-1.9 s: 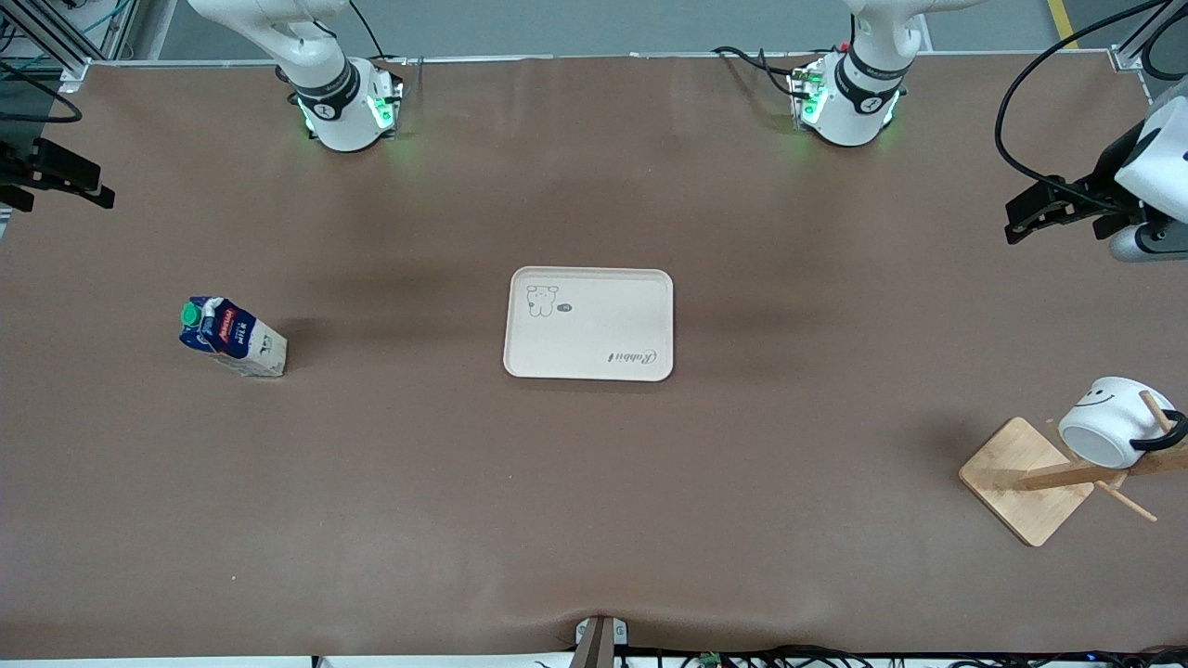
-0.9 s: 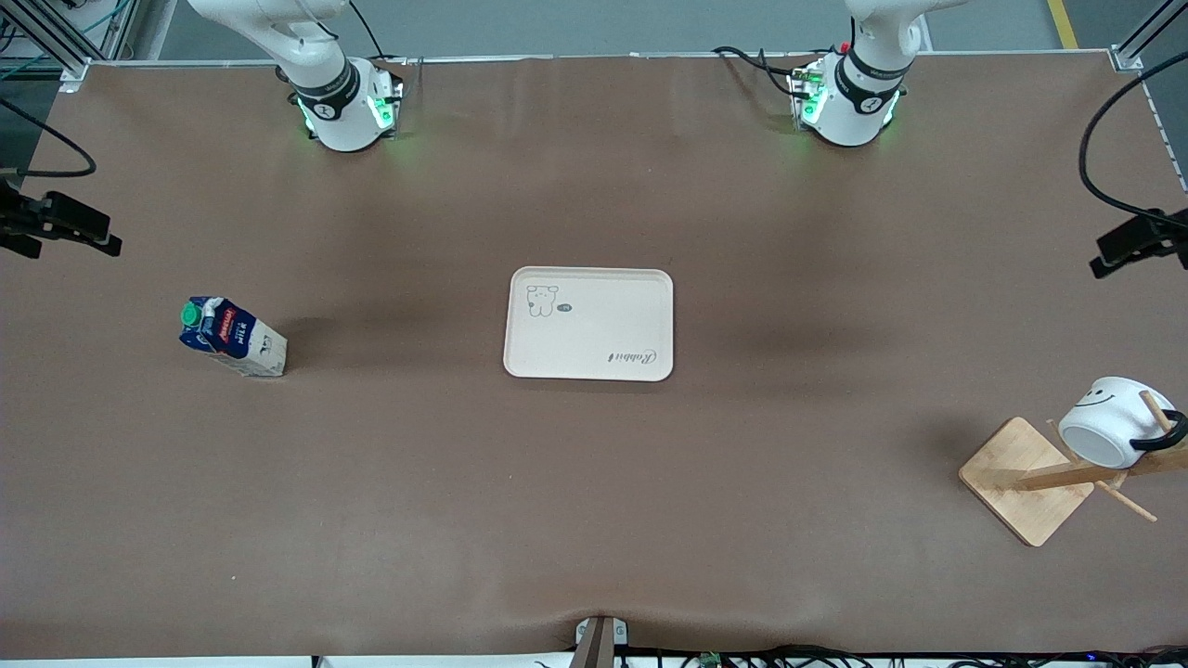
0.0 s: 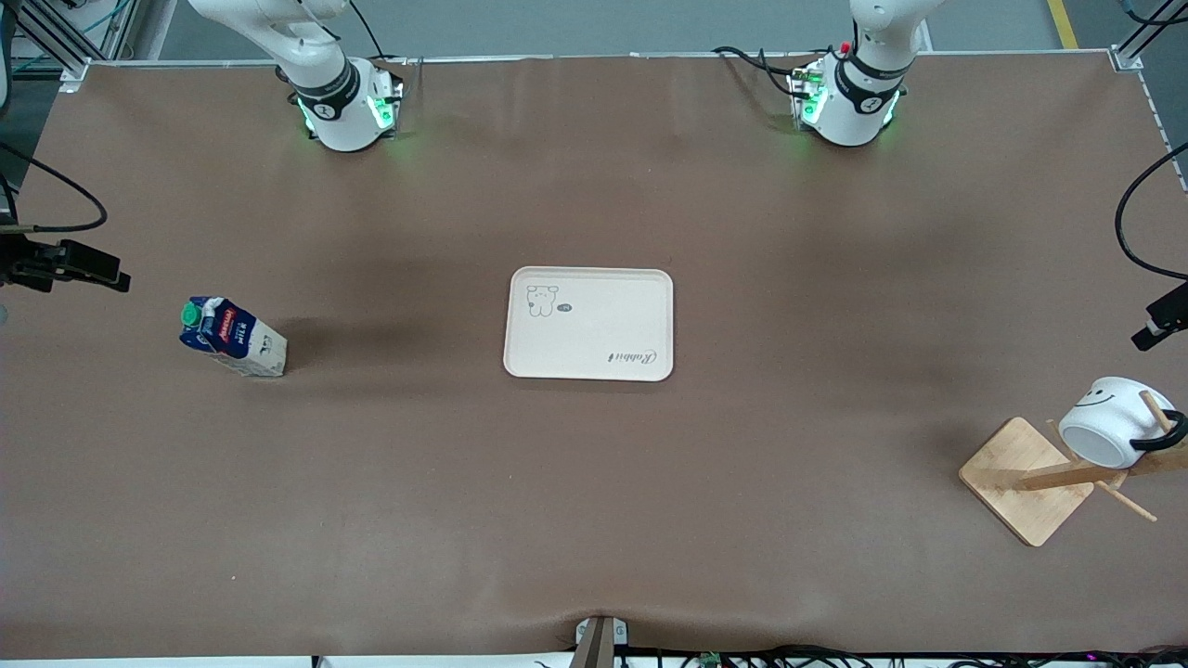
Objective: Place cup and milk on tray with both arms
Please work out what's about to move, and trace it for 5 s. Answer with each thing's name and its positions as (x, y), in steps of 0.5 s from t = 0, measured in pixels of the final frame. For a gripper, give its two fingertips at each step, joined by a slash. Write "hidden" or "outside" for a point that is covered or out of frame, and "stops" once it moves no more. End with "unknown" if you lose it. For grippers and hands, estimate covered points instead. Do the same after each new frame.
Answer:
blue and white milk carton: (234, 338) (234, 338) (234, 338) (234, 338) (234, 338) (234, 338) (234, 338) (238, 339) (225, 342) (221, 323) (232, 308)
white smiley cup with black handle: (1117, 423) (1117, 423) (1117, 423) (1117, 421) (1116, 417) (1116, 413) (1092, 385) (1028, 360) (919, 348) (794, 336) hidden
robot's left gripper: (1141, 346)/outside (1132, 367)/(1185, 383) (1125, 386)/(1173, 401) (1118, 399)/(1148, 409) (1115, 406)/(1122, 409) (1114, 402)/(1120, 405) (1084, 365)/(1088, 367) (1025, 347)/(1028, 347) (904, 341)/(909, 340) (776, 336)/(781, 334) (678, 308)/(682, 305)
robot's right gripper: (53, 285)/(124, 285) (86, 303)/(151, 304) (115, 305)/(175, 309) (136, 308)/(192, 315) (156, 318)/(210, 324) (172, 323)/(224, 328) (177, 322)/(229, 325) (193, 321)/(221, 321) (175, 322)/(204, 322) (168, 303)/(198, 302) (173, 282)/(205, 280)

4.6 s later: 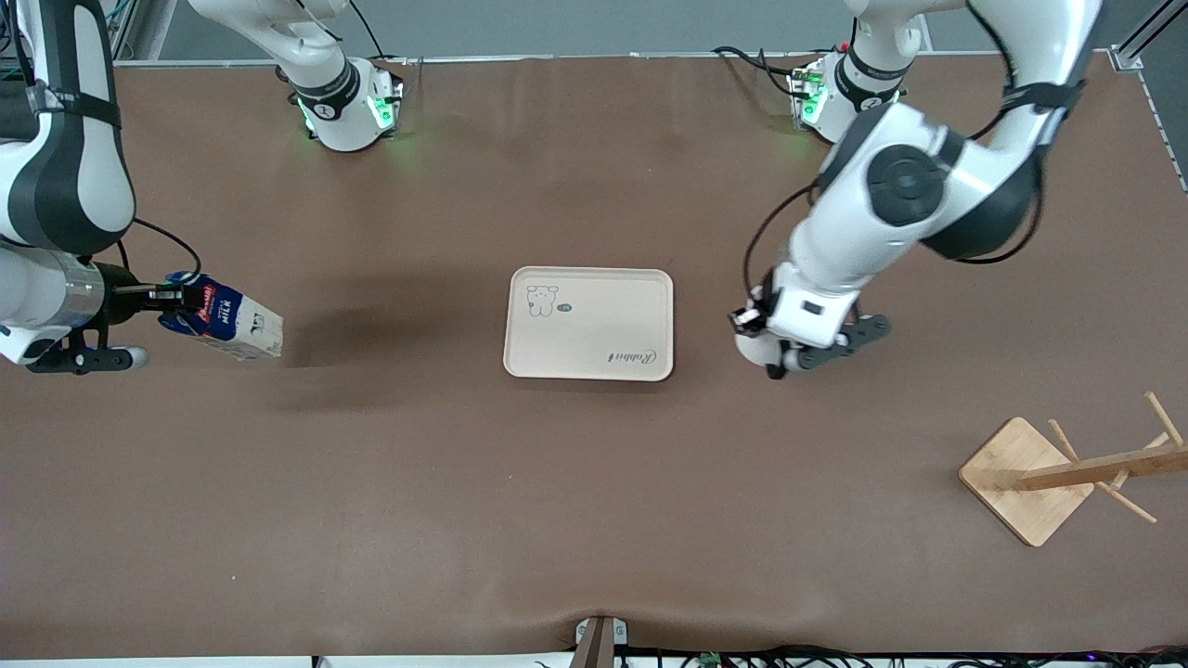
blue and white milk carton: (221, 317) (235, 306) (250, 294) (282, 284) (326, 280) (372, 282) (431, 286) (491, 289) (528, 294) (541, 300) (542, 301)
white smiley cup with black handle: (769, 334) hidden hidden hidden hidden hidden hidden hidden (646, 299) stops
robot's left gripper: (751, 331)/(756, 329) (666, 303)/(670, 301) (623, 301)/(627, 298) (625, 305)/(629, 303) (625, 305)/(628, 302) (615, 322)/(635, 305) (627, 350)/(664, 313) (688, 357)/(732, 318) (778, 357)/(831, 324) (899, 353)/(959, 323) (983, 339)/(1049, 315)
robot's right gripper: (169, 302)/(200, 301) (178, 280)/(210, 276) (187, 270)/(221, 265) (228, 269)/(263, 264) (274, 263)/(306, 256) (307, 262)/(339, 256) (379, 258)/(412, 254) (462, 259)/(493, 256) (504, 282)/(533, 279) (518, 283)/(546, 280) (509, 285)/(555, 280)

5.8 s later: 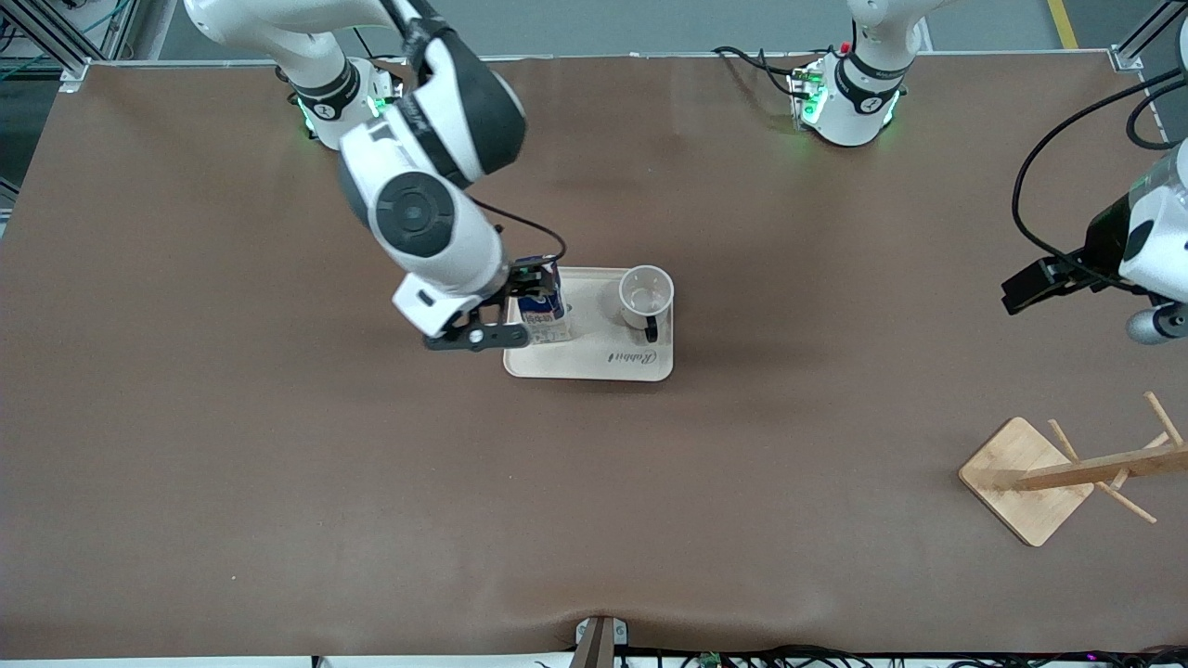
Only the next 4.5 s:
robot's left gripper: (1012, 305)/(1088, 284) (1031, 287)/(1111, 267) (1060, 241)/(1144, 227) (1033, 228)/(1116, 216) (1013, 226)/(1092, 218) stops
robot's right gripper: (473, 297)/(533, 294) (316, 293)/(382, 304) (138, 288)/(202, 313) (74, 246)/(140, 266) (80, 217)/(150, 224) (68, 229)/(140, 235) (64, 230)/(138, 230) (59, 220)/(134, 220) stops

